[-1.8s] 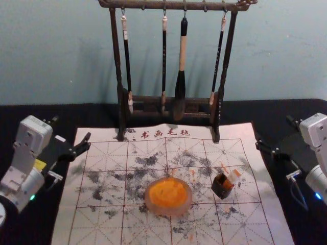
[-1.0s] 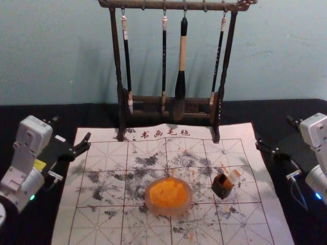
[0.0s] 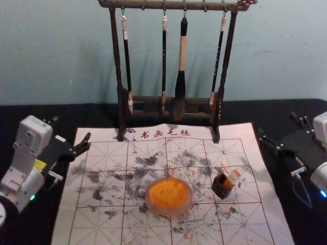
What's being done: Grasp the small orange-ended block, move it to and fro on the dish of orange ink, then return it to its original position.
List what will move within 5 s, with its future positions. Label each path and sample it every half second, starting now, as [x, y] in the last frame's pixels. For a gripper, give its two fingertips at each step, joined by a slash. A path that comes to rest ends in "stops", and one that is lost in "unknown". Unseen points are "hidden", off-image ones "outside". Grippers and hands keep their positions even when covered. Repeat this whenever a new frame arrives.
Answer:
robot's right gripper: [261, 129]/[291, 114] [255, 139]/[282, 122] [242, 164]/[266, 146] [233, 180]/[256, 162] [230, 181]/[252, 164] [228, 181]/[250, 165] [227, 182]/[248, 165] [225, 182]/[246, 165] [226, 182]/[247, 166] [226, 182]/[247, 165] [229, 178]/[242, 168]

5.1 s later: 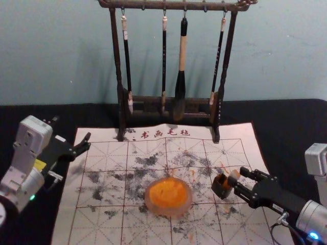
small orange-ended ink block: [229, 181] [231, 181] [231, 181] [229, 181] [229, 177] [231, 170] [231, 159] [216, 159] [204, 167] [192, 177] [181, 187]
robot's right gripper: [230, 178]/[241, 169] [236, 175]/[239, 173] [236, 175]/[239, 173] [233, 176]/[235, 174] [233, 171]/[236, 169] [236, 165]/[239, 162] [240, 153]/[242, 150] [222, 152]/[225, 149] [205, 158]/[207, 155] [190, 168]/[192, 165] [182, 179]/[184, 176]

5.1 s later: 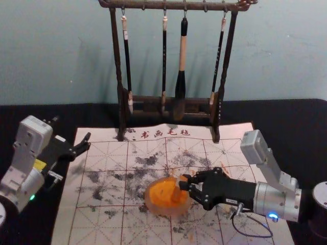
small orange-ended ink block: [179, 189] [171, 190] [166, 186] [175, 178] [188, 181] [184, 187] [178, 189] [179, 188] [185, 185] [192, 183] [188, 184]
robot's right gripper: [181, 181]/[183, 177] [174, 186]/[175, 183] [169, 183]/[171, 179] [178, 174]/[180, 171] [190, 177]/[192, 174] [190, 186]/[192, 182] [184, 188]/[186, 184] [182, 183]/[183, 179] [189, 179]/[191, 176] [198, 181]/[200, 177] [194, 182]/[195, 178]

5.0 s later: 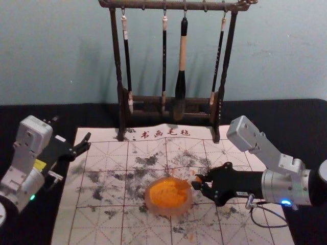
small orange-ended ink block: [188, 184] [182, 186] [177, 191] [181, 189] [186, 186] [185, 193] [179, 192] [177, 188] [183, 182] [187, 178] [196, 172]
robot's right gripper: [194, 182]/[195, 178] [189, 185]/[190, 181] [183, 189]/[184, 186] [183, 184]/[185, 180] [191, 181]/[193, 178] [192, 191]/[194, 187] [184, 193]/[185, 189] [182, 188]/[183, 184] [188, 180]/[190, 177] [193, 179]/[194, 175] [199, 172]/[201, 169]

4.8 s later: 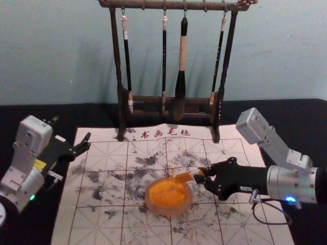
small orange-ended ink block: [190, 176] [207, 165] [225, 157] [237, 164] [239, 174] [237, 179] [235, 182] [231, 181] [228, 180] stops
robot's right gripper: [196, 176]/[198, 172] [207, 165]/[210, 162] [231, 156]/[234, 153] [248, 162]/[250, 159] [247, 175]/[250, 172] [243, 179]/[246, 176] [242, 181]/[244, 178] [237, 179]/[239, 176] [235, 178]/[237, 175] [231, 177]/[233, 174] [230, 178]/[232, 174]

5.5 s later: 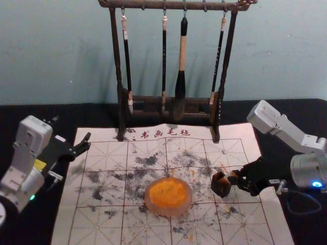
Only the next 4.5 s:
robot's right gripper: [230, 178]/[232, 174] [228, 180]/[232, 171] [224, 186]/[235, 166] [222, 186]/[236, 160] [241, 131]/[268, 114] [263, 141]/[295, 129] [263, 149]/[295, 139] stops

